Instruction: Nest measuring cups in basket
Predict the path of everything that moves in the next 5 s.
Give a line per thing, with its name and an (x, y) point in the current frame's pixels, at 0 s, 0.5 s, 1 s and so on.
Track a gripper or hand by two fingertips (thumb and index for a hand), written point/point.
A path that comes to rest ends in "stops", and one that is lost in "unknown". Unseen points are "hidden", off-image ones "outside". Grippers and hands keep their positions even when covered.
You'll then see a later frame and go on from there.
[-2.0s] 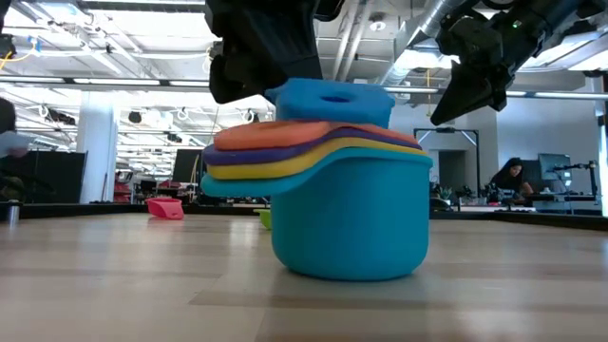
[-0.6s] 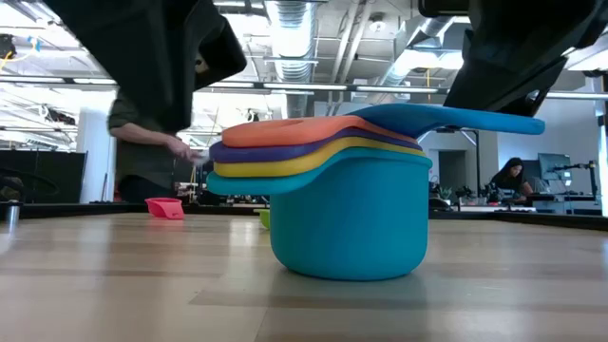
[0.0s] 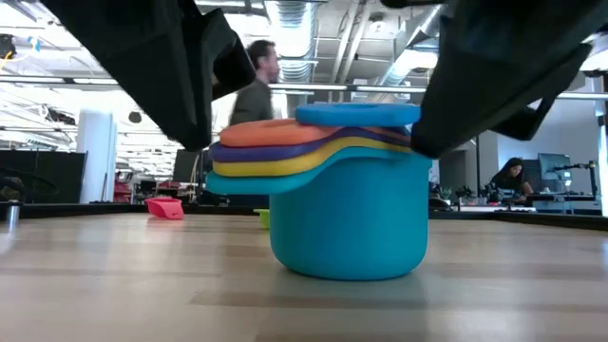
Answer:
blue measuring cup: (355, 140) (339, 140) (333, 141) stops
pink measuring cup: (165, 208) (165, 208) (165, 208) (165, 208) (165, 208) (167, 202) (178, 172) (188, 142) (213, 93) (285, 44) (314, 58)
robot's left gripper: (195, 142)/(180, 131) (186, 142)/(171, 132) (165, 121)/(162, 119) (160, 152)/(162, 152) (146, 163)/(156, 164) (145, 197)/(158, 199) (159, 203)/(162, 204) (180, 173)/(180, 173) (225, 103)/(225, 102) (304, 72)/(304, 72) (321, 126)/(322, 125)
robot's right gripper: (445, 134)/(444, 136) (409, 93)/(409, 96) outside/(403, 1) (412, 145)/(412, 147) (391, 149)/(396, 156) (387, 148)/(398, 162) (391, 150)/(399, 160) (400, 146)/(407, 156) (405, 142)/(413, 153) (411, 144)/(419, 155) (428, 141)/(434, 154)

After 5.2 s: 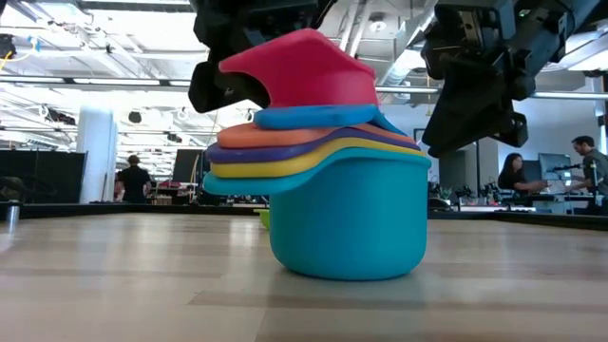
pink measuring cup: (309, 76) (321, 97) (331, 116) (332, 123) stops
green measuring cup: (271, 219) (271, 219) (271, 219) (271, 219) (271, 219) (276, 206) (302, 142) (329, 78) (351, 29) (356, 41) (350, 55)
robot's left gripper: (318, 129)/(319, 128) (320, 122)/(321, 120) (312, 128)/(328, 112) (266, 103)/(279, 93) (198, 184)/(205, 183) (186, 192)/(191, 193) (183, 193)/(187, 195) (189, 175)/(193, 178) (205, 143)/(206, 150) (210, 144)/(210, 151) (203, 153)/(201, 161)
robot's right gripper: (427, 140)/(434, 153) (428, 140)/(434, 153) (430, 140)/(436, 153) (379, 136)/(387, 147) (298, 164)/(304, 171) (287, 210)/(294, 212) (296, 219)/(297, 219) (310, 119)/(313, 121) (356, 62)/(359, 65) (366, 78)/(371, 81) (373, 106)/(386, 113)

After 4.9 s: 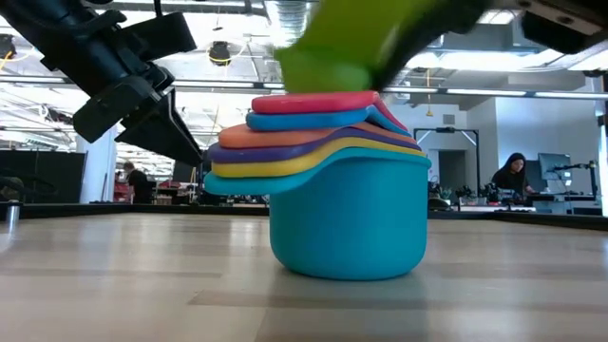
teal measuring cup: (334, 211) (334, 211) (334, 211) (334, 211) (334, 211) (334, 211) (334, 211) (334, 211) (334, 211) (330, 212) (314, 214)
yellow measuring cup: (325, 185) (325, 185) (325, 185) (325, 185) (325, 185) (325, 185) (325, 185) (325, 185) (325, 185) (320, 187) (305, 187)
purple measuring cup: (324, 172) (324, 172) (324, 172) (324, 172) (324, 172) (324, 172) (324, 172) (324, 172) (324, 172) (319, 173) (304, 173)
orange measuring cup: (326, 160) (326, 160) (326, 160) (326, 160) (326, 160) (326, 160) (326, 160) (326, 160) (326, 160) (321, 161) (306, 160)
blue measuring cup: (329, 143) (329, 143) (329, 143) (329, 143) (329, 143) (329, 143) (329, 143) (329, 143) (329, 143) (324, 145) (309, 142)
pink measuring cup: (329, 123) (329, 123) (329, 123) (329, 123) (329, 123) (329, 123) (329, 123) (329, 123) (329, 123) (324, 124) (311, 119)
green measuring cup: (346, 48) (366, 85) (313, 100) (313, 100) (313, 100) (313, 100) (313, 100) (313, 100) (313, 100) (309, 101) (299, 86)
robot's left gripper: (205, 151)/(203, 158) (203, 154)/(201, 161) (189, 169)/(183, 175) (160, 195)/(139, 193) (171, 214)/(152, 218) (190, 205)/(172, 209) (212, 204)/(202, 207) (238, 198)/(237, 200) (245, 195)/(246, 196) stops
robot's right gripper: (367, 103)/(376, 108) (377, 110)/(404, 121) (412, 97)/(469, 121) (445, 95)/(474, 107) (457, 127)/(468, 132) (433, 79)/(441, 94) (419, 100)/(449, 150) (422, 111)/(448, 175) (376, 78)/(401, 155) (365, 120)/(394, 187) (357, 117)/(385, 195)

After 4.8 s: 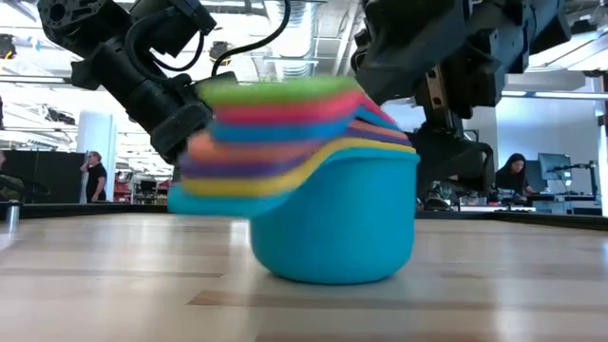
teal measuring cup: (316, 215) (312, 212) (314, 211) (316, 210) (324, 209) (332, 208) (337, 208) stops
yellow measuring cup: (306, 191) (304, 181) (302, 181) (299, 181) (306, 181) (312, 181) (316, 181) (320, 182) stops
purple measuring cup: (305, 178) (303, 166) (301, 167) (298, 168) (305, 169) (311, 170) (315, 170) (319, 171) stops
orange measuring cup: (306, 165) (305, 151) (302, 153) (298, 155) (305, 156) (311, 157) (314, 158) (318, 159) (319, 160) stops
blue measuring cup: (309, 149) (310, 131) (304, 135) (299, 139) (304, 141) (310, 142) (313, 143) (316, 147) (316, 147) stops
pink measuring cup: (309, 127) (313, 107) (306, 114) (299, 120) (304, 123) (309, 126) (312, 128) (314, 132) (314, 133) stops
green measuring cup: (295, 105) (306, 59) (297, 77) (288, 96) (292, 101) (297, 105) (299, 108) (304, 112) (305, 113) (309, 115) (310, 116)
robot's left gripper: (245, 195)/(245, 196) (244, 196)/(245, 197) (167, 204)/(153, 199) (205, 234)/(197, 232) (266, 204)/(262, 201) (291, 195)/(290, 192) (299, 191)/(298, 187) (299, 190)/(299, 187) (305, 189)/(305, 186) (258, 153)/(259, 147) (264, 183)/(296, 136)
robot's right gripper: (354, 113)/(383, 192) (360, 126)/(389, 200) (373, 130)/(393, 203) (371, 111)/(395, 188) (387, 121)/(411, 197) (392, 122)/(397, 192) (388, 119)/(399, 193) (369, 130)/(392, 201) (361, 105)/(376, 186) (377, 63)/(387, 138) (401, 57)/(402, 95)

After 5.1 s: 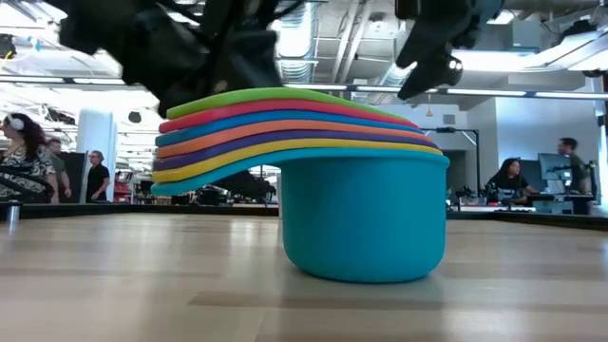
teal measuring cup: (342, 208) (344, 208) (345, 208) (345, 208) (343, 208) (342, 202) (342, 188) (335, 163) (323, 130) (315, 130) (324, 155)
yellow measuring cup: (324, 183) (326, 183) (327, 183) (326, 183) (325, 183) (324, 178) (322, 163) (319, 143) (314, 117) (310, 123) (320, 149)
purple measuring cup: (323, 173) (325, 173) (326, 173) (326, 173) (324, 173) (322, 167) (321, 154) (318, 135) (313, 113) (309, 120) (319, 147)
orange measuring cup: (323, 162) (325, 162) (326, 162) (326, 162) (324, 162) (322, 157) (319, 143) (316, 127) (312, 109) (309, 118) (318, 146)
blue measuring cup: (320, 150) (322, 150) (323, 149) (323, 149) (321, 150) (319, 146) (316, 132) (313, 118) (311, 104) (308, 116) (318, 143)
pink measuring cup: (318, 136) (320, 135) (321, 135) (321, 135) (319, 136) (316, 132) (311, 119) (309, 109) (309, 100) (307, 113) (317, 141)
green measuring cup: (310, 116) (312, 115) (313, 115) (312, 115) (308, 117) (304, 113) (301, 102) (301, 96) (304, 94) (304, 111) (312, 139)
robot's left gripper: (269, 194)/(307, 136) (333, 138)/(369, 36) (287, 179)/(334, 97) (312, 215)/(371, 127) (303, 244)/(364, 161) (318, 231)/(354, 183) (326, 220)/(344, 195) (346, 149)/(361, 123) (325, 126)/(335, 112) (311, 124)/(316, 116) (328, 141)/(330, 136)
robot's right gripper: (402, 64)/(402, 97) (411, 26)/(414, 68) outside/(426, 36) outside/(431, 29) outside/(436, 25) outside/(436, 25) outside/(436, 24) outside/(443, 7) outside outside/(420, 42) (399, 28)/(415, 64)

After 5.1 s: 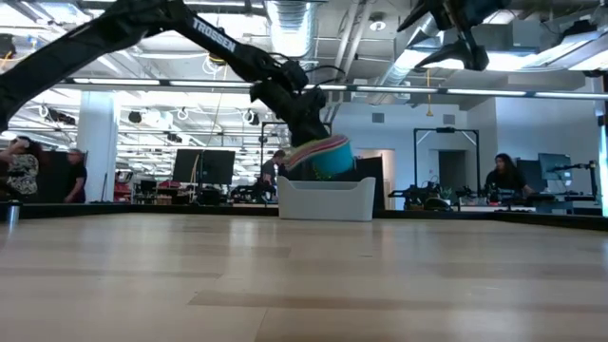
teal measuring cup: (328, 161) (329, 196) (320, 200) stops
yellow measuring cup: (324, 155) (326, 191) (318, 195) stops
purple measuring cup: (323, 153) (325, 188) (318, 193) stops
orange measuring cup: (322, 151) (324, 186) (317, 191) stops
blue measuring cup: (321, 148) (323, 183) (316, 189) stops
pink measuring cup: (320, 146) (322, 181) (315, 186) stops
green measuring cup: (315, 144) (317, 178) (312, 182) stops
hand on the left: outside (258, 74)/(5, 19) (199, 103)/(0, 28) (187, 118)/(0, 36) (187, 97)/(0, 26) (206, 55)/(0, 0) outside outside outside outside outside
robot's left gripper: (331, 146)/(333, 141) (331, 180)/(333, 176) (322, 188)/(324, 185) (320, 190)/(324, 185) (315, 192)/(321, 186) (322, 169)/(329, 163) (328, 146)/(334, 137) (325, 121)/(331, 110) (330, 76)/(337, 61) (355, 63)/(367, 46) (322, 79)/(335, 59)
robot's right gripper: (398, 31)/(415, 66) (397, 37)/(415, 71) (397, 36)/(415, 70) (397, 35)/(415, 69) (397, 35)/(415, 69) (397, 37)/(415, 70) (393, 31)/(410, 65) (391, 24)/(406, 59) (387, 9)/(400, 46) (391, 10)/(404, 48) outside/(398, 36)

